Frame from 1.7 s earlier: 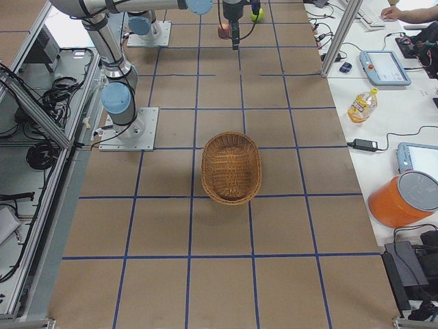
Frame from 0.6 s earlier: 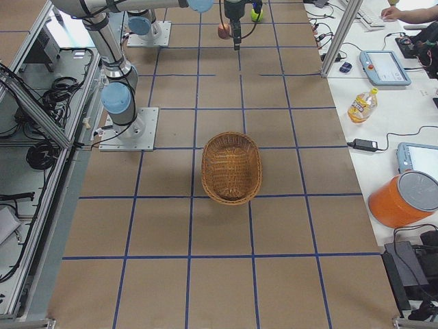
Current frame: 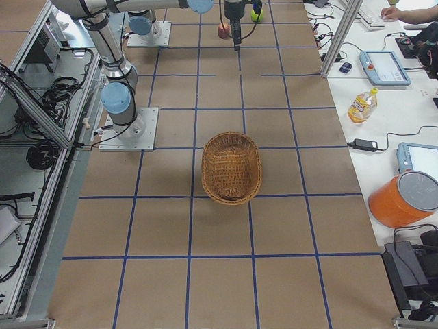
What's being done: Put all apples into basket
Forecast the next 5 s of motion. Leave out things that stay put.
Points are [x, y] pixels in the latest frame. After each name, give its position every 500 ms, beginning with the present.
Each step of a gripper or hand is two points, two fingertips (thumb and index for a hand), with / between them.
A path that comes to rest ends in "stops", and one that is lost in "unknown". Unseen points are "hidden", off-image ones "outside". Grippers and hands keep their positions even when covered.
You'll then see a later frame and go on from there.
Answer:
red-yellow apple: [224, 31] [224, 31] [224, 31] [224, 31] [224, 29] [224, 28] [228, 46] [231, 63] [232, 67] [233, 71] [233, 72]
robot's left gripper: outside outside [230, 3]/[231, 11] [229, 17]/[229, 25] [224, 26]/[225, 34] [224, 26]/[225, 33] [230, 41]/[230, 49] [231, 64]/[233, 70] [236, 64]/[238, 71] [242, 36]/[243, 43] [242, 2]/[240, 11]
robot's right gripper: [235, 37]/[237, 50] [235, 37]/[237, 50] [235, 37]/[237, 50] [235, 37]/[237, 50] [235, 37]/[237, 50] [235, 37]/[237, 50] [235, 37]/[237, 50] [235, 37]/[237, 50] [235, 37]/[237, 50] [236, 41]/[236, 54] [238, 49]/[237, 62]

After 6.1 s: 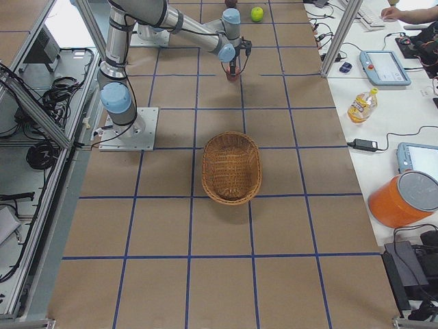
red-yellow apple: [233, 73] [240, 71] [239, 103] [237, 139] [237, 162] [237, 177] [237, 190] stops
dark red apple: [231, 2] [231, 2] hidden hidden hidden hidden [252, 43] hidden hidden [252, 72] [252, 72]
robot's left gripper: outside outside/[233, 2] [232, 0]/[229, 5] outside/[229, 1] outside/[242, 1] [252, 10]/[250, 17] [251, 41]/[252, 49] [250, 61]/[252, 70] [249, 61]/[251, 71] [252, 35]/[255, 44] [255, 6]/[256, 14]
robot's right gripper: [234, 66]/[233, 76] [240, 63]/[241, 73] [247, 82]/[248, 93] [240, 126]/[242, 138] [237, 171]/[241, 186] [234, 178]/[240, 197] [236, 162]/[242, 180] [242, 120]/[247, 137] [243, 90]/[244, 105] [241, 77]/[239, 91] [247, 62]/[246, 74]

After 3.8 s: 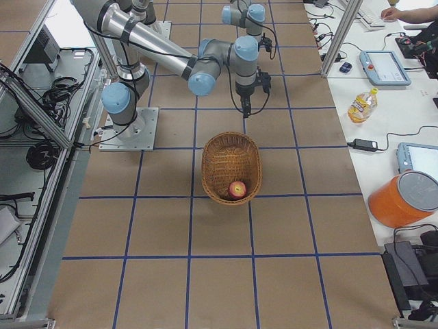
dark red apple: hidden hidden [252, 72] [252, 72] [252, 72] [253, 70] [255, 69] [253, 88] [247, 127] [242, 159] [240, 165]
green apple: hidden hidden hidden [257, 14] hidden hidden hidden hidden hidden [258, 13] [251, 33]
human hand: [384, 18]/[381, 15] [384, 18]/[381, 15] [384, 18]/[381, 15] [395, 20]/[391, 19] [418, 26]/[413, 26] [420, 26]/[415, 25] [422, 26]/[418, 24] stops
robot's left gripper: [249, 64]/[251, 74] [251, 49]/[254, 58] [255, 15]/[257, 23] outside/[258, 5] [266, 2]/[265, 9] [264, 9]/[263, 16] [259, 10]/[259, 17] [254, 13]/[255, 20] [255, 10]/[255, 17] [258, 9]/[258, 16] [252, 34]/[253, 42]
robot's right gripper: [243, 100]/[246, 115] [240, 83]/[239, 97] [244, 66]/[243, 79] [251, 61]/[251, 73] [252, 62]/[252, 74] [250, 65]/[251, 76] [251, 64]/[252, 74] [256, 74]/[256, 85] [249, 117]/[250, 130] [238, 158]/[241, 173] [235, 163]/[238, 180]

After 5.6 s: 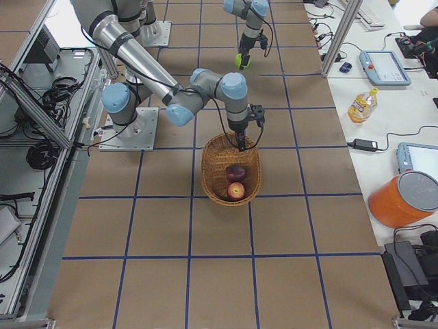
green apple: [242, 60] [244, 66] [246, 71] [246, 71] [246, 71] [247, 70] [249, 68] [246, 88] [242, 112] [238, 137] [236, 149]
human hand: [424, 25]/[420, 23] [413, 21]/[407, 18] [402, 18]/[396, 15] [390, 19]/[385, 17] [384, 18]/[380, 16] stops
robot's left gripper: [240, 59]/[241, 68] [242, 64]/[245, 73] [248, 41]/[251, 49] [245, 9]/[246, 18] outside outside stops
robot's right gripper: [239, 133]/[242, 151] [241, 96]/[241, 111] [239, 78]/[237, 92] [242, 62]/[239, 75] [244, 60]/[241, 71] [246, 65]/[244, 76] [248, 65]/[246, 75] [256, 67]/[256, 78] [249, 96]/[252, 109] [239, 131]/[243, 146] [234, 147]/[237, 162]

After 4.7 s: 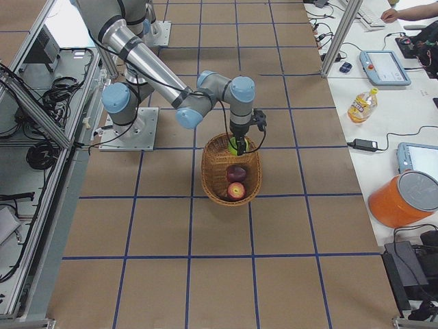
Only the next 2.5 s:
green apple: [237, 145] [235, 151] [233, 156] stops
robot's right gripper: [236, 139]/[240, 154] [233, 147]/[237, 163] [236, 139]/[240, 156] [239, 109]/[241, 128] [238, 82]/[238, 101] [238, 47]/[237, 62]

